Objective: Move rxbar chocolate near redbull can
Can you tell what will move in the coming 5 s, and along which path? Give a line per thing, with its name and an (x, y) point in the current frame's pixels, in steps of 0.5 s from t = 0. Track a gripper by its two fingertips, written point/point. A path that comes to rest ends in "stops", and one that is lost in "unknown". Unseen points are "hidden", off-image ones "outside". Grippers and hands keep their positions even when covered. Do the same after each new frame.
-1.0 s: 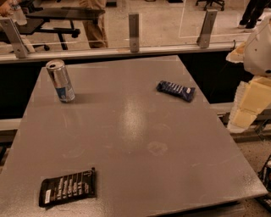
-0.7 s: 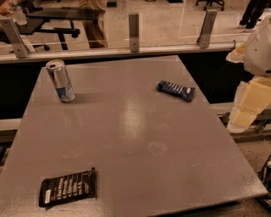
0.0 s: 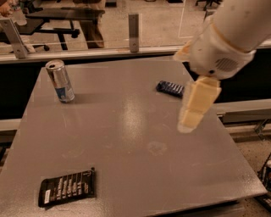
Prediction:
black chocolate rxbar: (68, 188) (68, 188) (68, 188) (68, 188) (68, 188) (68, 188) (68, 188) (71, 184) (75, 177) (75, 152) (71, 127)
robot gripper: (185, 131)/(182, 124) (152, 148)/(150, 138) (116, 179)/(115, 164) (97, 208)/(96, 185) (86, 215)/(85, 192) (79, 214)/(78, 190) (75, 203)/(75, 180) (78, 195)/(78, 178) (81, 187)/(80, 172) (81, 160)/(81, 148) (77, 134)/(77, 124)

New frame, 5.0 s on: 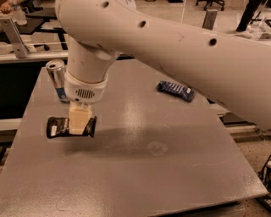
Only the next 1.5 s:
black chocolate rxbar: (71, 127) (69, 111) (70, 103) (77, 100)
robot gripper: (77, 134)/(77, 124) (72, 118)/(74, 109) (72, 108)/(74, 100) (78, 105)/(80, 97)

